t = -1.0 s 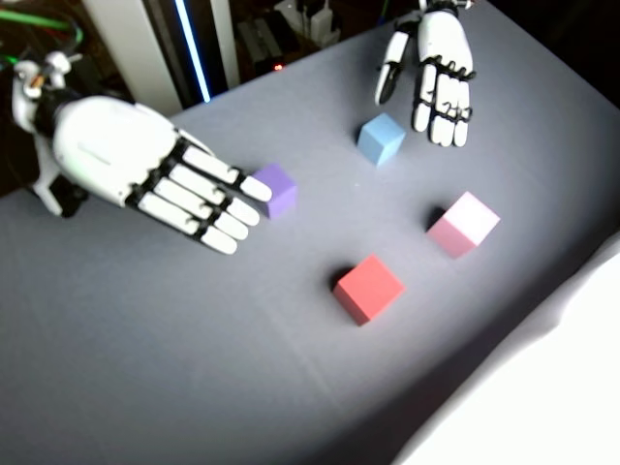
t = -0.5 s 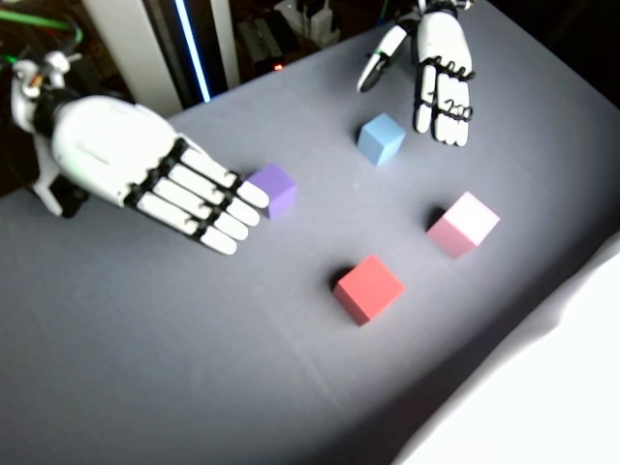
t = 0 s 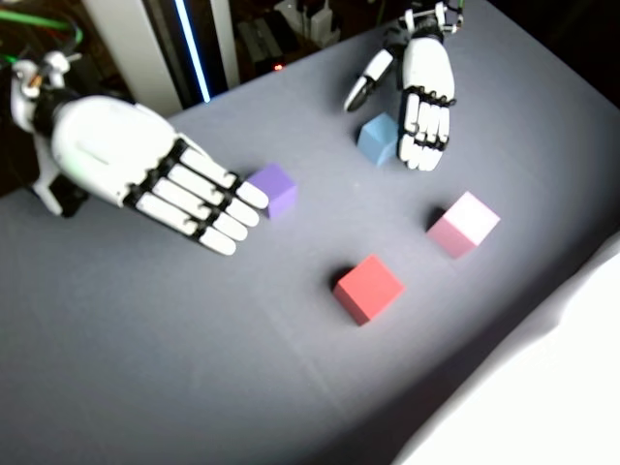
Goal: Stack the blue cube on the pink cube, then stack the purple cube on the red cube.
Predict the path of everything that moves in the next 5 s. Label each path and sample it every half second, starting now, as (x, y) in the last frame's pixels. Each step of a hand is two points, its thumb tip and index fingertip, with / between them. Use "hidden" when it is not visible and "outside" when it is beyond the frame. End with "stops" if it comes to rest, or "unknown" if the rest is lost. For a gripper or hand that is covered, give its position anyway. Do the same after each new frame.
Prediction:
blue cube: (381, 139) (383, 137) (400, 133) (451, 151) (477, 181) (485, 195) (484, 199) (488, 204) stops
left robot hand: (211, 164)/(264, 202) (210, 164)/(265, 201) (211, 164)/(265, 201) (210, 166)/(266, 203) (209, 169)/(266, 205) (208, 171)/(265, 206) (206, 173)/(262, 208) (205, 173)/(262, 209) (207, 171)/(264, 204) (215, 160)/(278, 176) (237, 167)/(302, 176)
right robot hand: (349, 108)/(405, 159) (361, 132)/(376, 154) (377, 126)/(394, 147) (423, 147)/(447, 167) (449, 181)/(475, 201) (456, 197)/(483, 218) (452, 201)/(483, 227) (441, 201)/(500, 252) (422, 173)/(507, 225) (415, 112)/(505, 129) (415, 87)/(493, 90)

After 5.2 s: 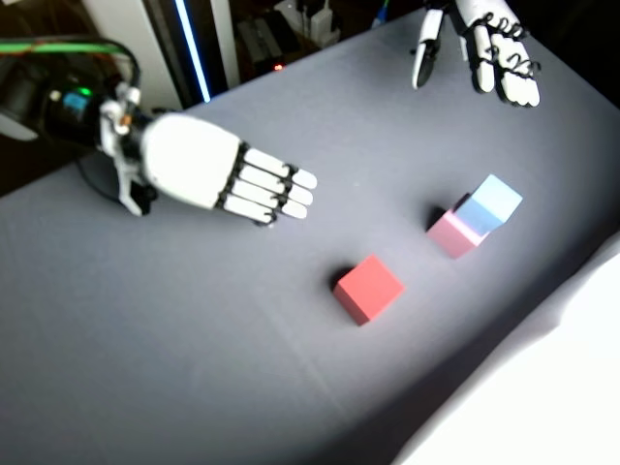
left robot hand: (250, 175)/(314, 183) (262, 184)/(299, 197) (285, 185)/(325, 199) (340, 208)/(380, 224) (381, 250)/(421, 269) (380, 267)/(424, 292) (380, 263)/(436, 295) (382, 257)/(451, 290) (387, 250)/(468, 279) (363, 217)/(427, 239) (254, 153)/(310, 192)
right robot hand: (417, 86)/(486, 89) (421, 81)/(495, 83) (423, 81)/(493, 85) (414, 89)/(480, 98) (406, 93)/(469, 107) (402, 94)/(466, 109) (402, 92)/(465, 109) (402, 91)/(465, 108) (402, 90)/(466, 107) (402, 90)/(466, 104) (407, 64)/(480, 78)

